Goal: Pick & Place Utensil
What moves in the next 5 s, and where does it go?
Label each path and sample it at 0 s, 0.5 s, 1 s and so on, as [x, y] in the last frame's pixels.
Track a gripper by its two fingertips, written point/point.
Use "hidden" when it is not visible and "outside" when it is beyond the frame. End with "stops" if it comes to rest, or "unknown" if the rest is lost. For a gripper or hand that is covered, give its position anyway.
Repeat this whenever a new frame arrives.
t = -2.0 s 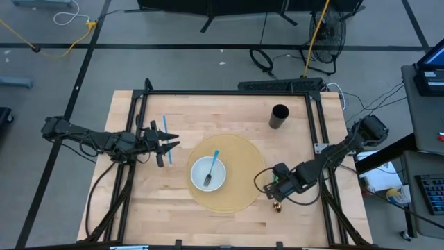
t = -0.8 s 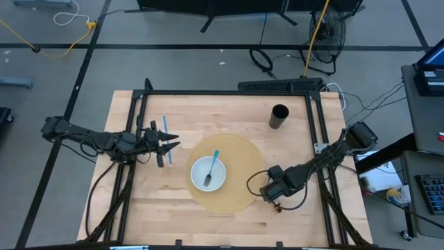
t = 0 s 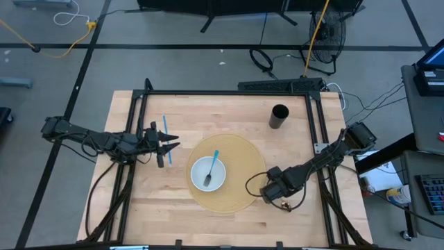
gold spoon with green handle: [284, 193] [285, 183] hidden [272, 170] [257, 161] [238, 158] [220, 160] [208, 162] [208, 165] stops
robot's right gripper: [286, 189]/[286, 189] [283, 180]/[283, 180] [280, 177]/[280, 177] [272, 170]/[272, 170] [257, 159]/[257, 159] [237, 155]/[237, 155] [219, 156]/[219, 156] [205, 161]/[205, 161] [207, 164]/[207, 164] stops

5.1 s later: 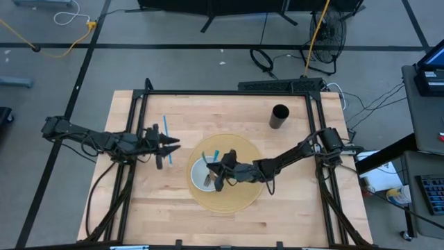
robot's left gripper: [180, 140]/[181, 146] [191, 155]/[190, 161] [203, 151]/[202, 157] [211, 152]/[210, 157] [211, 155]/[211, 155] [211, 157]/[211, 157] [210, 161]/[210, 161] [210, 159]/[210, 159] [211, 156]/[211, 156] [209, 152]/[209, 153] [197, 148]/[197, 151]
robot's right gripper: [207, 165]/[207, 165] [204, 161]/[204, 161] [204, 159]/[204, 159] [205, 159]/[205, 159] [207, 157]/[207, 157] [208, 160]/[208, 160] [210, 161]/[212, 158] [216, 163]/[220, 157] [233, 165]/[237, 160] [245, 168]/[249, 163] [263, 164]/[265, 160]

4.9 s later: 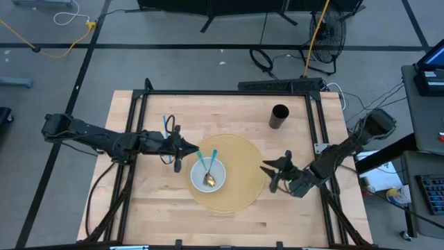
robot's left gripper: [200, 148]/[200, 150] [190, 144]/[191, 149] stops
robot's right gripper: [260, 166]/[263, 162] [270, 154]/[272, 150] [280, 126]/[284, 123] [285, 108]/[291, 104] [284, 99]/[291, 97] [284, 103]/[291, 101] [284, 108]/[291, 106] [283, 114]/[288, 112] [284, 111]/[286, 110] stops

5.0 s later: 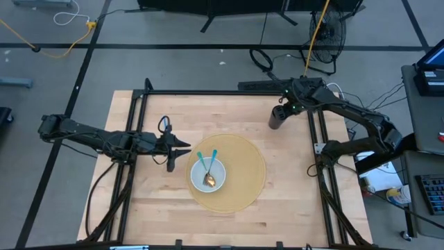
dark brown cup: [278, 117] [280, 118] [271, 128] [257, 137] [245, 149] [242, 159] [242, 162] [242, 165] stops
robot's right gripper: [285, 110]/[285, 110] [289, 112]/[289, 112] [280, 121]/[280, 121] [268, 126]/[268, 126] [252, 139]/[252, 139] [247, 149]/[247, 149] [245, 154]/[245, 154] stops

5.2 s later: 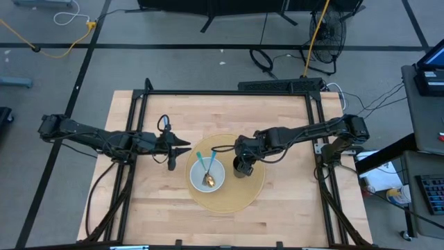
blue straw: [167, 140] [167, 140] [167, 140] [167, 140] [167, 140] [167, 140] [165, 140] [157, 140] [158, 138] [170, 127] [181, 116]
robot's left gripper: [191, 144]/[192, 149] [191, 144]/[192, 149] [180, 132]/[183, 135] [159, 123]/[163, 125] [163, 118]/[168, 120] [162, 122]/[167, 123] [163, 124]/[167, 125] [164, 124]/[164, 124] [165, 124]/[165, 124] [178, 113]/[178, 113] [183, 100]/[183, 100]
robot's right gripper: [244, 157]/[244, 157] [243, 158]/[245, 154] [250, 144]/[253, 138] [254, 141]/[257, 135] [254, 144]/[256, 138] [254, 146]/[256, 140] [254, 146]/[256, 141] [255, 148]/[257, 142] [257, 146]/[259, 141] [255, 145]/[257, 141] [256, 141]/[258, 136]

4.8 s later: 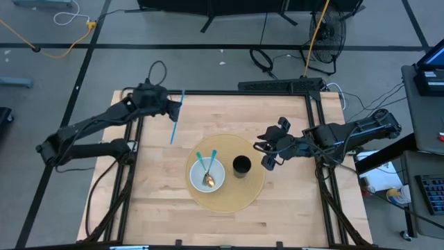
blue straw: [178, 117] [186, 113] [189, 119] [203, 130] [217, 138] [230, 142] [238, 146] stops
robot's left gripper: [181, 104]/[182, 104] [185, 100]/[186, 100] [184, 108]/[184, 108] [193, 121]/[193, 121] [209, 125]/[209, 125] [229, 132]/[229, 132] [237, 133]/[237, 134] [240, 137]/[240, 137] stops
robot's right gripper: [255, 143]/[258, 138] [259, 136]/[261, 131] [273, 132]/[276, 128] [278, 139]/[280, 134] [286, 139]/[288, 135] [286, 147]/[286, 144] [284, 149]/[284, 148] [284, 149]/[284, 148] [286, 147]/[286, 146] [276, 155]/[275, 150] [241, 147]/[242, 137]

